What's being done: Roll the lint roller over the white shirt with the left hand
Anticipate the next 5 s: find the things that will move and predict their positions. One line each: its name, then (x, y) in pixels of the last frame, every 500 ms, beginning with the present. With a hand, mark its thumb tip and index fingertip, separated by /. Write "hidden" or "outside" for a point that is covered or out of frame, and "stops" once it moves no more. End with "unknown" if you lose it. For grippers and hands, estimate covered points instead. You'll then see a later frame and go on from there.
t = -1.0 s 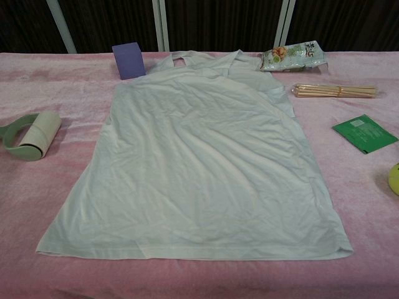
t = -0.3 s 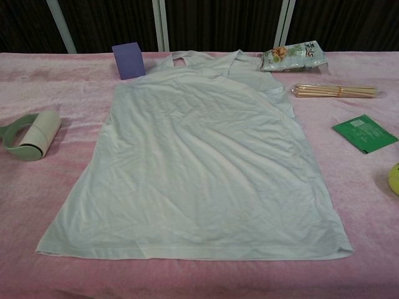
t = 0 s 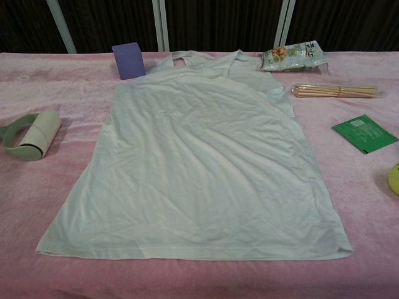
green lint roller: (25, 135) (24, 135) (24, 129) (39, 93) (93, 82) (146, 112) (138, 135) (167, 135) (188, 136) (143, 131) (135, 129)
left robot hand: outside outside outside outside (30, 88)/(61, 75) (90, 110)/(119, 101) (94, 134)/(117, 125) (125, 132)/(147, 123) (147, 135)/(166, 125) (99, 128)/(120, 119) (92, 126)/(115, 117)

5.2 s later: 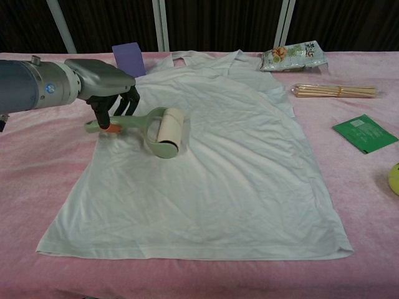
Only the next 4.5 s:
green lint roller: (147, 130) (196, 136) (150, 130) (122, 124) (84, 115) (41, 110) (40, 132) (43, 140) stops
left robot hand: (105, 127)/(128, 117) (154, 134)/(173, 124) (105, 126)/(127, 117) (74, 120)/(99, 111) (38, 115)/(57, 104) (0, 115)/(10, 103) (0, 135)/(11, 125) (0, 135)/(15, 123) (0, 112)/(21, 87) outside

